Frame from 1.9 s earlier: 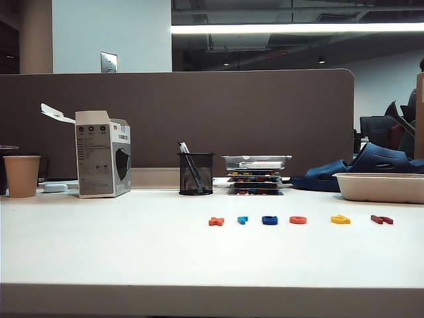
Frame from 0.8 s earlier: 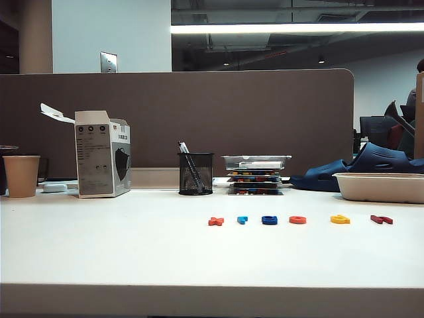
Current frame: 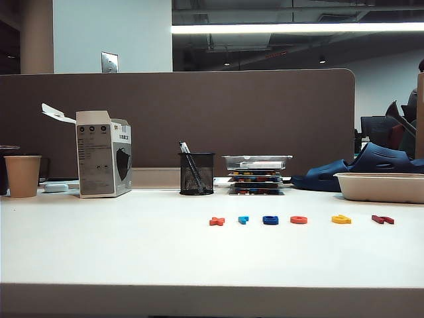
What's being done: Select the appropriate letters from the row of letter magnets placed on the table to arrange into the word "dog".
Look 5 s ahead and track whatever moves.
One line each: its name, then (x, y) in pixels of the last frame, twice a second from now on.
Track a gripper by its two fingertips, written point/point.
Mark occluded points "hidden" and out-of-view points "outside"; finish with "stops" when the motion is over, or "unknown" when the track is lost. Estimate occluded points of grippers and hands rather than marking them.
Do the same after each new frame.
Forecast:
robot's right gripper: outside outside outside outside outside outside outside (319, 109)/(355, 115) (312, 181)/(349, 184) (316, 202)/(353, 205) (319, 209)/(353, 210)

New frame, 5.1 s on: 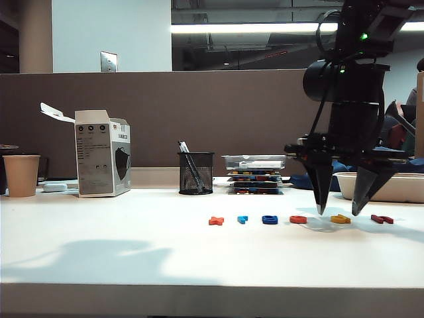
yellow letter d magnet: (341, 219) (341, 219) (341, 219) (342, 219) (342, 219) (346, 219) (347, 219) (347, 219) (347, 218) (347, 202) (304, 207)
robot's right gripper: (320, 211)/(353, 212) (324, 221)/(357, 222) (325, 219)/(357, 221) (331, 220)/(356, 221) (331, 220)/(356, 221) (335, 221)/(354, 221) (338, 221)/(352, 221) (340, 221)/(350, 221) (342, 221)/(352, 222) (343, 202)/(354, 203) (302, 205)/(313, 207)

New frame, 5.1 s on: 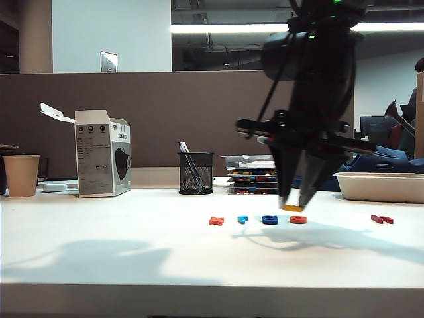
yellow letter d magnet: (292, 208) (262, 216) (256, 237) stops
robot's right gripper: (288, 205)/(300, 207) (252, 218)/(264, 220) (250, 234)/(262, 235) (247, 234)/(259, 236) (247, 234)/(260, 236) (241, 233)/(268, 237) (244, 206)/(269, 211) (284, 185)/(286, 185) (299, 196)/(300, 196) (294, 205)/(295, 205) (295, 213)/(296, 214)

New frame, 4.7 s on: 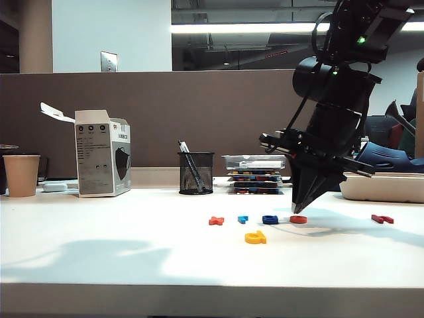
orange letter o magnet: (298, 220) (297, 219) (299, 221) (311, 231) (308, 236) (301, 236) (298, 236) stops
robot's right gripper: (294, 210)/(295, 210) (295, 216)/(296, 216) (299, 220)/(300, 220) (305, 227)/(306, 227) (314, 230)/(315, 231) (302, 231)/(303, 231) (294, 232)/(295, 232) (283, 185)/(284, 186) (274, 175)/(301, 182) (265, 202)/(292, 209) (259, 211)/(290, 219)

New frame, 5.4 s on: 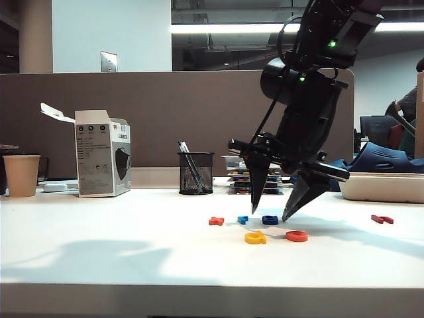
dark blue letter g magnet: (270, 220) (270, 220) (270, 220) (273, 220) (274, 220) (273, 220) (280, 222) (294, 223) (309, 218) (325, 227) (341, 232)
robot's right gripper: (254, 213)/(285, 220) (256, 216)/(288, 220) (256, 222)/(287, 224) (261, 225)/(284, 225) (264, 226)/(281, 226) (268, 226)/(277, 226) (268, 226)/(277, 226) (289, 222)/(299, 221) (299, 214)/(309, 213) (318, 225)/(328, 223) (337, 219)/(348, 218)

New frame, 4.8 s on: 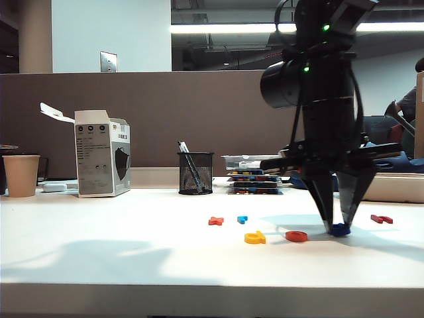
dark blue letter g magnet: (339, 230) (342, 234) (343, 236) (348, 238) (343, 238) stops
robot's right gripper: (330, 226)/(341, 225) (334, 228)/(345, 227) (334, 233)/(346, 232) (341, 235)/(353, 234) (331, 234)/(350, 233) (325, 208)/(353, 207) (357, 102)/(358, 102) outside outside outside outside

